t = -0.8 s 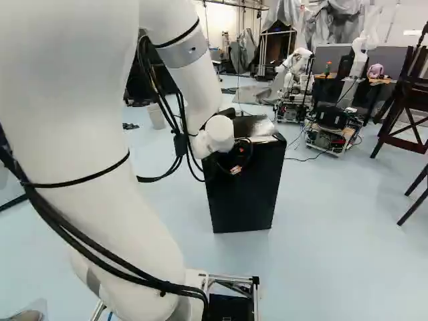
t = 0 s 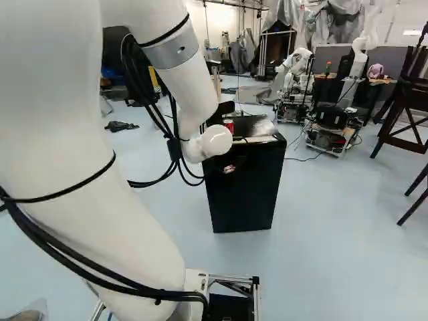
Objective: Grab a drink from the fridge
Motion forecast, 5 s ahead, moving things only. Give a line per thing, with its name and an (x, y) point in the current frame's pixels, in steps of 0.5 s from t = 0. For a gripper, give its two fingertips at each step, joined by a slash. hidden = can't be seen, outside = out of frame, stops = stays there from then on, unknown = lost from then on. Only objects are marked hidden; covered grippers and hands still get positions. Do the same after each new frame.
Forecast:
robot's right gripper: (209, 144)/(236, 137) (209, 138)/(236, 134) (210, 133)/(237, 132) (213, 134)/(239, 133) (215, 130)/(241, 130) (215, 128)/(241, 128) (216, 128)/(240, 128) (224, 127)/(233, 127) (223, 121)/(233, 121) (223, 115)/(233, 115) (222, 115)/(232, 115)

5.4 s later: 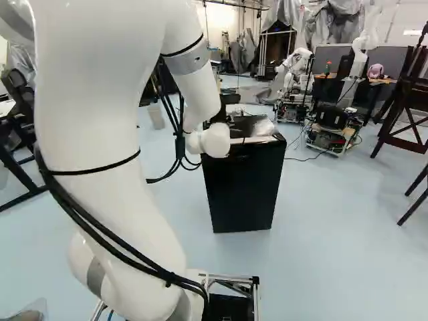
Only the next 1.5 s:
red soda can: hidden (214, 126) (206, 134) (200, 145)
robot's right gripper: (219, 117)/(229, 116) (212, 122)/(222, 122) (203, 133)/(214, 133) (198, 144)/(208, 144)

